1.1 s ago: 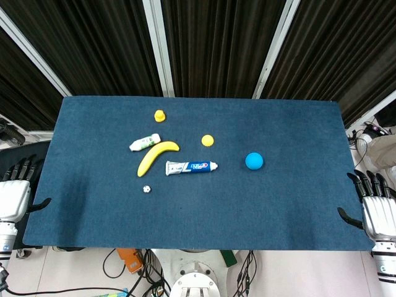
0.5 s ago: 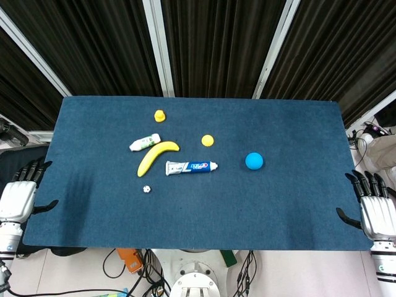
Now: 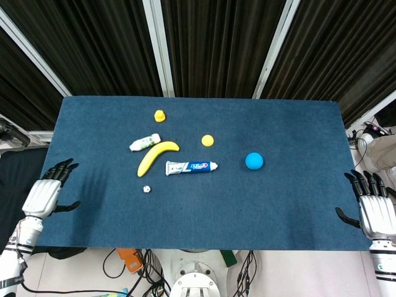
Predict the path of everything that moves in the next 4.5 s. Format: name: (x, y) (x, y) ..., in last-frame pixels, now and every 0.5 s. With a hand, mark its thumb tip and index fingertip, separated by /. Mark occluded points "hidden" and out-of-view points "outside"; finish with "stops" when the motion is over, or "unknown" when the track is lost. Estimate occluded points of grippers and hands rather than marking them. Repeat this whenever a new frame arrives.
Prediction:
tiny soccer ball: (147, 189) (147, 189) (147, 189) (147, 189) (147, 189) (147, 189) (147, 187) (148, 186) (147, 183) (144, 177)
left robot hand: (80, 202)/(79, 164) (107, 202)/(111, 167) (125, 200)/(129, 173) (134, 199)/(138, 178) (141, 198)/(144, 181) (147, 196)/(149, 184) (147, 191)/(150, 183) (148, 189)/(150, 182) (146, 186)/(149, 180) (143, 180)/(146, 173)

